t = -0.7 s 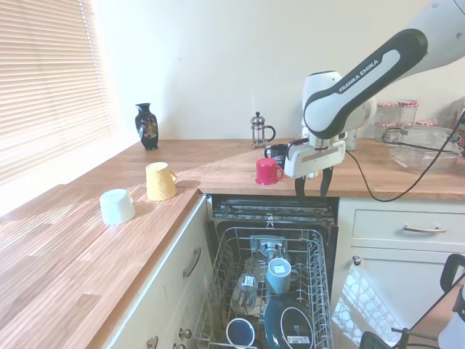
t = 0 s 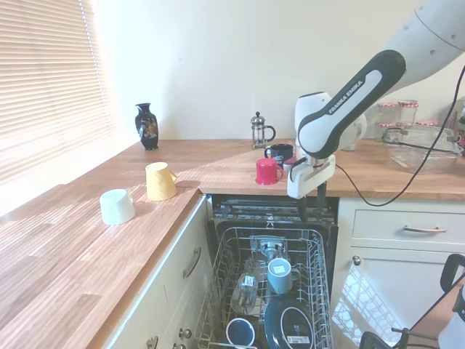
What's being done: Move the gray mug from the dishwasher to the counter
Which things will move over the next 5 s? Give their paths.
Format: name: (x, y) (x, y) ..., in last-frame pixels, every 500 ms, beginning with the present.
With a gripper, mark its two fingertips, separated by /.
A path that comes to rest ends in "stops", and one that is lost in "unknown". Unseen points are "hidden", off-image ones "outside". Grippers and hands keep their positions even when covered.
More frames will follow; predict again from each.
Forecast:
gray mug: (280, 276) (280, 276) (280, 276) (280, 276) (280, 276) (280, 276) (279, 276) (278, 276) (277, 275) (274, 264) (267, 242)
robot gripper: (304, 221)/(320, 212) (301, 250)/(310, 234) (297, 269)/(303, 250) (293, 281)/(297, 261) (291, 288)/(293, 270) (291, 287)/(293, 275) (291, 286)/(293, 279) (290, 284)/(291, 278) (289, 282)/(289, 278) (285, 272)/(286, 268) (279, 252)/(280, 249)

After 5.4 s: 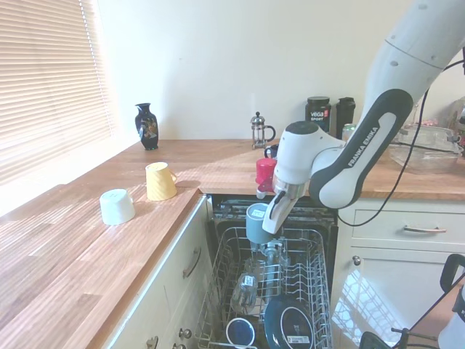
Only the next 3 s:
gray mug: (261, 223) (267, 177) (294, 156) (295, 166) stops
robot gripper: (275, 235)/(276, 232) (279, 193)/(283, 190) (304, 171)/(307, 169) (303, 179)/(307, 177) (301, 181)/(306, 178) (299, 181)/(306, 178) (296, 181)/(306, 177)

